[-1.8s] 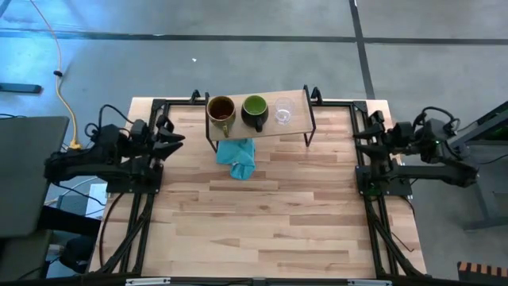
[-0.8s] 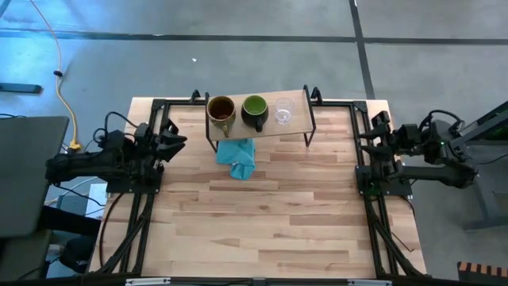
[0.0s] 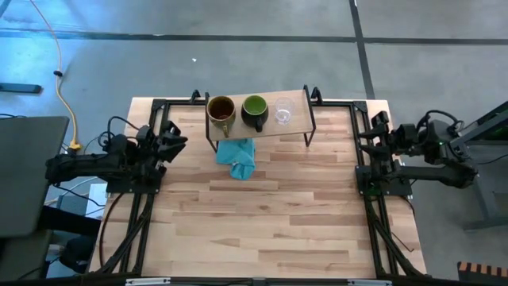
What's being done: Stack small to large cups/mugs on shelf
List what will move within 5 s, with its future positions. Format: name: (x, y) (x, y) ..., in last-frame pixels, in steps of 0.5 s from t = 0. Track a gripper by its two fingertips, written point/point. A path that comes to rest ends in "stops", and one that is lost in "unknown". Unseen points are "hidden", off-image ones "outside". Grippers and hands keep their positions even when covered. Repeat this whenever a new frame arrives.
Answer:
robot's left gripper: (187, 139)/(185, 143) (187, 141)/(185, 145) (190, 145)/(188, 150) (191, 147)/(190, 152) (190, 152)/(188, 156) (192, 150)/(190, 154) (192, 153)/(190, 157) (193, 154)/(191, 158) (194, 155)/(192, 160) stops
robot's right gripper: (357, 145)/(356, 136) (357, 146)/(355, 136) (357, 146)/(355, 136) (357, 147)/(355, 137) (357, 147)/(355, 138) (356, 144)/(354, 135) (351, 146)/(349, 138) (353, 149)/(351, 140) (357, 157)/(354, 147) (345, 155)/(343, 145) (343, 156)/(340, 147)

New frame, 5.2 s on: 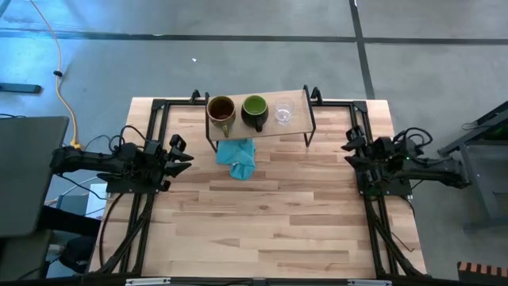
robot's left gripper: (193, 159)/(191, 163) (193, 159)/(191, 163) (193, 160)/(191, 165) (197, 170)/(195, 175) (189, 166)/(187, 172) (187, 168)/(185, 174) (186, 170)/(184, 175) (190, 169)/(188, 174) (195, 173)/(193, 178) stops
robot's right gripper: (344, 156)/(341, 147) (333, 160)/(331, 152) (333, 161)/(331, 152) (327, 160)/(325, 152) (329, 159)/(327, 151) (337, 161)/(335, 152) (342, 167)/(339, 157) (328, 160)/(327, 152) (321, 167)/(319, 160) stops

